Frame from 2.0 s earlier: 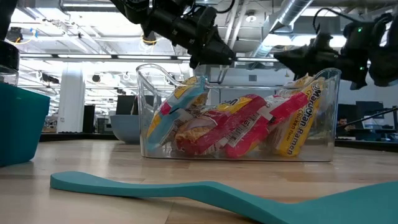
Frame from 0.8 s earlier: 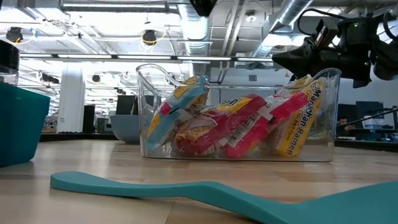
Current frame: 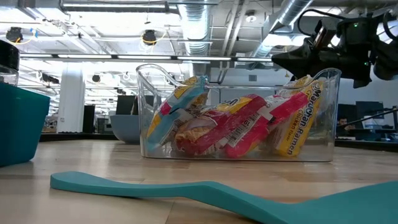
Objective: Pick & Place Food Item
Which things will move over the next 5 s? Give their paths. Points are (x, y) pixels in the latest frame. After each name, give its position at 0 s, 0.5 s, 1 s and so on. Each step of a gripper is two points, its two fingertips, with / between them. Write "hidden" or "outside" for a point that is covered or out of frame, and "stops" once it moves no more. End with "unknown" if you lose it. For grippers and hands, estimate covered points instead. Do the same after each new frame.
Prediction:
teal spatula: (255, 200) (255, 200) (255, 200) (255, 200) (255, 200) (255, 200) (255, 200) (255, 200) (255, 200) (266, 155) (281, 98)
robot's left gripper: outside outside outside (238, 30)/(221, 9) (193, 80)/(165, 69) (172, 132)/(135, 137) (183, 163)/(147, 173) (182, 198)/(145, 219) (180, 200)/(160, 212) (178, 197)/(173, 200) (202, 154)/(199, 155)
robot's right gripper: (271, 58)/(271, 58) (270, 62)/(270, 62) (270, 62)/(270, 62) (270, 63)/(270, 63) (270, 63)/(270, 63) (269, 65)/(269, 65) stops

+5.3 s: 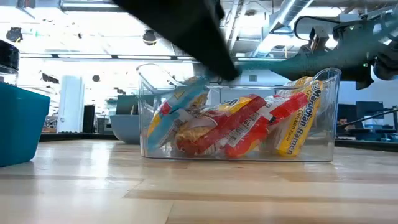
teal spatula: (289, 63) (266, 56) (242, 49) (219, 42) (223, 67) (225, 82) (225, 81) (227, 79) (230, 77) (232, 77) (233, 76)
robot's left gripper: (224, 82)/(222, 82) outside (228, 14)/(229, 14) (215, 43)/(216, 43) (217, 73)/(218, 74) (218, 79)/(217, 80) (221, 77)/(220, 78) (226, 74)/(225, 75) stops
robot's right gripper: (269, 67)/(269, 67) (269, 67)/(269, 67) (269, 68)/(269, 68) (268, 82)/(268, 82) (264, 86)/(264, 86) (255, 84)/(255, 86) (249, 75)/(251, 80) (248, 74)/(251, 83) (248, 76)/(250, 82) (249, 79)/(251, 83) (251, 82)/(251, 83)

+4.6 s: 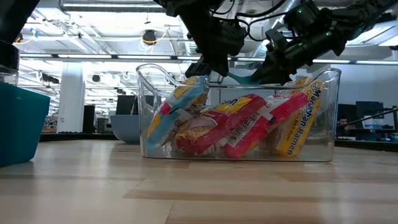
teal spatula: (232, 77) (233, 76) (235, 76) (242, 81) (256, 85) (271, 88) hidden hidden hidden hidden hidden
robot's left gripper: (227, 73)/(226, 74) (227, 72)/(226, 74) (226, 64)/(223, 72) (222, 60)/(219, 68) (219, 60)/(219, 67) (221, 62)/(222, 68) (231, 77)/(234, 79) (237, 82)/(241, 83) stops
robot's right gripper: (250, 80)/(251, 82) (251, 83)/(251, 83) (251, 83)/(251, 84) (256, 90)/(256, 90) (270, 94)/(270, 94) (282, 97)/(282, 97) (284, 99)/(284, 99) (289, 109)/(289, 109) (294, 115)/(294, 115) (294, 122)/(294, 122) (290, 130)/(290, 131)

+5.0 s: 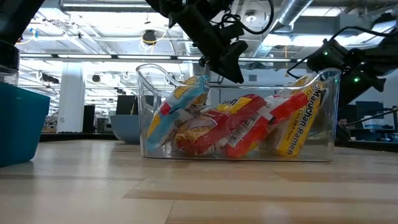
robot's left gripper: (238, 82)/(241, 82) (238, 82)/(241, 82) (238, 81)/(241, 82) (238, 82)/(241, 82) (237, 82)/(240, 83) (233, 87)/(236, 88) (233, 63)/(236, 62) (221, 8)/(223, 4) (197, 1)/outside (162, 7)/outside (160, 12)/(158, 5)
robot's right gripper: (290, 130)/(290, 131) (288, 130)/(289, 130) (287, 129)/(290, 132) (287, 129)/(290, 132) (279, 119)/(281, 121) (278, 119)/(281, 121) (275, 106)/(278, 108) (273, 105)/(275, 107) (272, 105)/(274, 107) (271, 101)/(273, 105) (280, 71)/(281, 76)

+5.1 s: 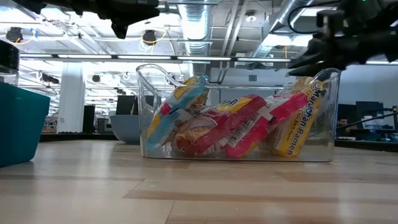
robot's right gripper: (286, 68)/(287, 73) (336, 78)/(337, 84) (391, 92)/(394, 99) outside outside outside outside outside outside outside outside

